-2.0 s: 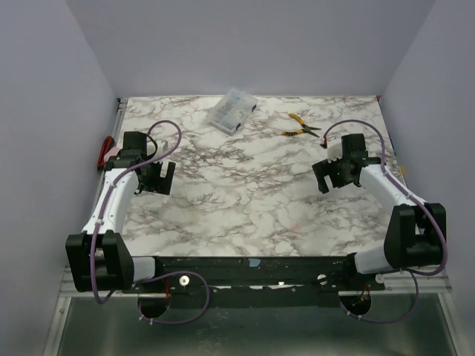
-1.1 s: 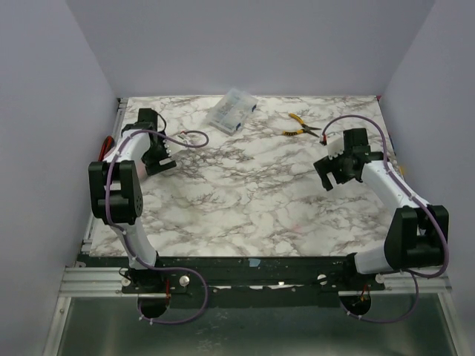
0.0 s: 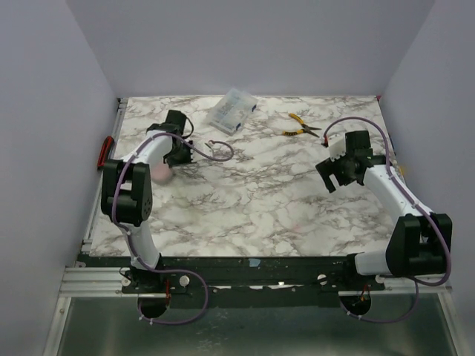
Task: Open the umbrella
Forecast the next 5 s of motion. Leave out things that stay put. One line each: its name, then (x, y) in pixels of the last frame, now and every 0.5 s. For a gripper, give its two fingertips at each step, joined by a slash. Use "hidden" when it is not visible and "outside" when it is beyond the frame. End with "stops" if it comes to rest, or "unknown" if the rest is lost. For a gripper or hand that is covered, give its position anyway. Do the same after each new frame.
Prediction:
pink zippered umbrella case: (154, 163) (221, 183) (248, 191) (248, 191) (249, 191) (253, 195) (270, 202) (272, 200) stops
robot's left gripper: (179, 165)/(179, 165) (246, 202)/(244, 208) (220, 166)/(228, 185) (194, 174)/(211, 183) (175, 170)/(198, 179) (203, 185)/(212, 189) (234, 207)/(239, 210) (247, 211)/(251, 213) (253, 207)/(257, 209) (253, 207)/(253, 207) (249, 205)/(249, 205)
robot's right gripper: (327, 186)/(349, 174) (327, 190)/(349, 178) (322, 190)/(341, 173) (285, 195)/(291, 170) (252, 198)/(250, 175) (262, 203)/(260, 187) (277, 209)/(278, 194) stops

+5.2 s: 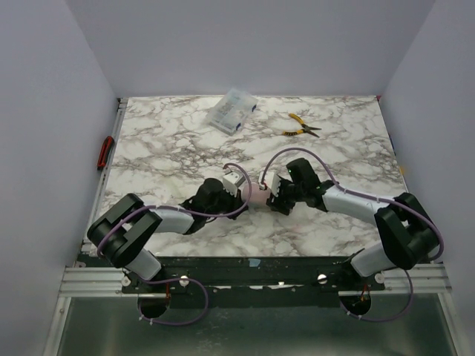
pink zippered umbrella case: (269, 197) (272, 199) (273, 198) (276, 198) stops
robot's left gripper: (246, 205)/(246, 205) (228, 194)/(232, 195) (240, 201)/(249, 207) (249, 204)/(260, 211) (255, 205)/(255, 205) (247, 200)/(247, 200) (244, 204)/(248, 206) (254, 204)/(260, 208) (257, 200)/(258, 201) (252, 197)/(252, 197) (250, 196)/(250, 196)
robot's right gripper: (275, 209)/(278, 195) (279, 210)/(282, 196) (279, 210)/(282, 196) (280, 211)/(283, 197) (282, 210)/(285, 196) stops

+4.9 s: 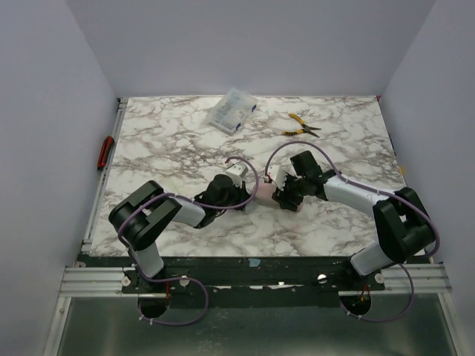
pink zippered umbrella case: (278, 195) (279, 194) (279, 194) (280, 193) (279, 192) (279, 189) (278, 187) (278, 185) (276, 186) (277, 191) (278, 194)
robot's left gripper: (249, 195)/(250, 196) (251, 201)/(252, 201) (254, 204)/(254, 204) (257, 206)/(258, 206) (257, 204)/(257, 204) (263, 210)/(263, 211) (274, 213)/(274, 213) (273, 210)/(273, 211) (265, 204)/(265, 204) (260, 190)/(260, 190) (253, 189)/(253, 189)
robot's right gripper: (284, 208)/(287, 195) (288, 207)/(284, 192) (290, 199)/(280, 188) (289, 194)/(278, 183) (295, 201)/(292, 176) (293, 186)/(312, 180) (277, 187)/(295, 194) (278, 192)/(283, 193) (278, 192)/(282, 192) (280, 198)/(284, 197) (282, 202)/(287, 198)

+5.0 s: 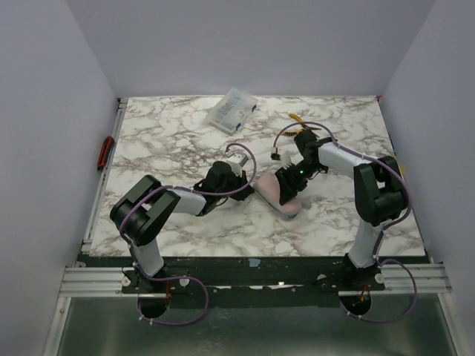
pink zippered umbrella case: (278, 194) (279, 186) (279, 185) (278, 185) (280, 192) (281, 193) (288, 192) (293, 191) (294, 190) (290, 188) (287, 188)
robot's left gripper: (253, 189)/(253, 189) (260, 200)/(260, 200) (263, 203)/(263, 203) (256, 200)/(256, 200) (251, 191)/(251, 191) (255, 201)/(255, 201) (263, 205)/(263, 206) (274, 210)/(274, 210) (277, 210)/(277, 210) (272, 207)/(272, 207) (266, 203)/(266, 203)
robot's right gripper: (282, 203)/(287, 198) (287, 190)/(297, 173) (279, 201)/(281, 178) (282, 192)/(281, 182) (286, 203)/(283, 192) (286, 193)/(291, 168) (290, 172)/(312, 169) (284, 196)/(304, 206) (286, 196)/(301, 203) (290, 197)/(291, 197) (289, 197)/(290, 197)

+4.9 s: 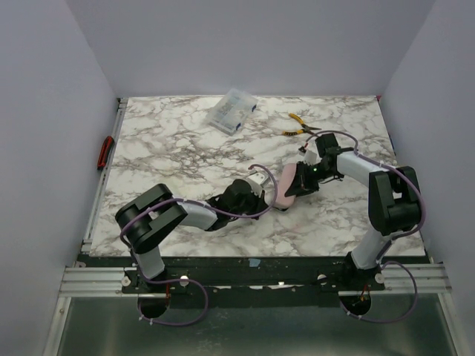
pink zippered umbrella case: (287, 187) (287, 192) (287, 197) (287, 200) (288, 200) (289, 200) (288, 199) (285, 197) (281, 198) (267, 201) (265, 199)
robot's left gripper: (267, 205)/(267, 205) (264, 188)/(264, 188) (257, 206)/(263, 215) (278, 213)/(280, 220) (280, 216)/(281, 221) (278, 210)/(278, 210) (274, 195)/(274, 195) (251, 166)/(265, 182) (242, 168)/(257, 182) (239, 171)/(255, 183) (239, 186)/(257, 194)
robot's right gripper: (289, 196)/(290, 197) (290, 206)/(291, 206) (291, 207)/(291, 207) (292, 209)/(293, 209) (292, 209)/(293, 209) (293, 209)/(294, 209) (293, 208)/(294, 208) (290, 200)/(297, 199) (284, 192)/(289, 192) (267, 197)/(271, 196) (257, 193)/(263, 191)

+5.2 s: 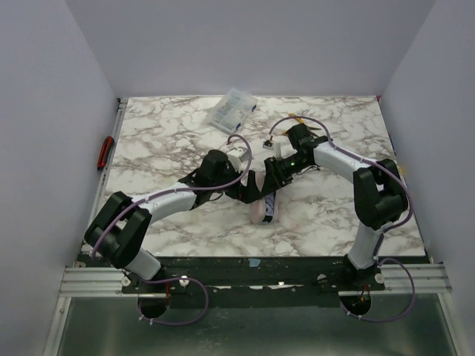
pink zippered umbrella case: (264, 198) (264, 198) (264, 199) (264, 200) (264, 200) (263, 199) (259, 199) (256, 197) (241, 191) (191, 189) (154, 191)
folded lavender umbrella: (266, 200) (267, 200) (267, 200) (267, 200) (267, 200) (267, 200) (267, 200) (267, 199) (263, 191) (271, 182) (278, 178)
robot's left gripper: (244, 188)/(262, 196) (234, 195)/(250, 201) (239, 183)/(256, 193) (243, 184)/(260, 194) (258, 175)/(280, 187) (245, 185)/(264, 194) (245, 190)/(248, 191) (245, 190)/(248, 191) (226, 185)/(229, 185) (180, 176)/(183, 177) (111, 191)/(114, 192)
robot's right gripper: (260, 195)/(266, 193) (265, 199)/(273, 195) (258, 191)/(263, 191) (265, 179)/(269, 179) (286, 194)/(291, 194) (281, 192)/(292, 194) (264, 193)/(279, 194) (261, 198)/(275, 198) (261, 188)/(261, 187) (274, 170)/(274, 170) (277, 173)/(278, 173)

